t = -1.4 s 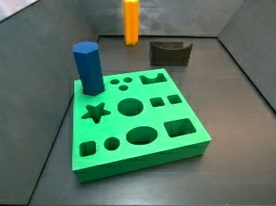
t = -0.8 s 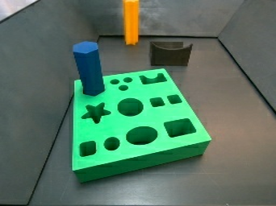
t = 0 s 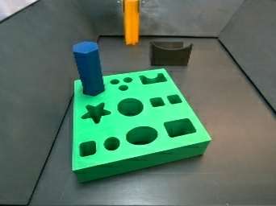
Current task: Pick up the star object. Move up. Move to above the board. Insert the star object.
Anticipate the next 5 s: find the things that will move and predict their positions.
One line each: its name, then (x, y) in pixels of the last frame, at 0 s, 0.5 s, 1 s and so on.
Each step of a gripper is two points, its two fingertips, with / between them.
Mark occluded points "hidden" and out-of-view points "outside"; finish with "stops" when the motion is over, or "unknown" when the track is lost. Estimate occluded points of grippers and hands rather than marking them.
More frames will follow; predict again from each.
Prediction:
orange star peg: (132, 22) (131, 22) (132, 22) (133, 15) (135, 8) (136, 1) hidden hidden hidden hidden hidden
gripper: (139, 12)/(126, 12) (137, 12)/(126, 12) (137, 13)/(127, 13) (138, 2)/(127, 2) outside outside outside outside outside outside outside

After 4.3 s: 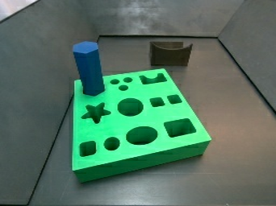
orange star peg: hidden hidden hidden (126, 4) (118, 14) (109, 23) (101, 34) (91, 50) (85, 66) (88, 77) (91, 80)
gripper: outside outside outside outside outside outside outside (114, 28)/(92, 23) (96, 54)/(77, 47) (103, 63)/(83, 58) (97, 62)/(75, 58)

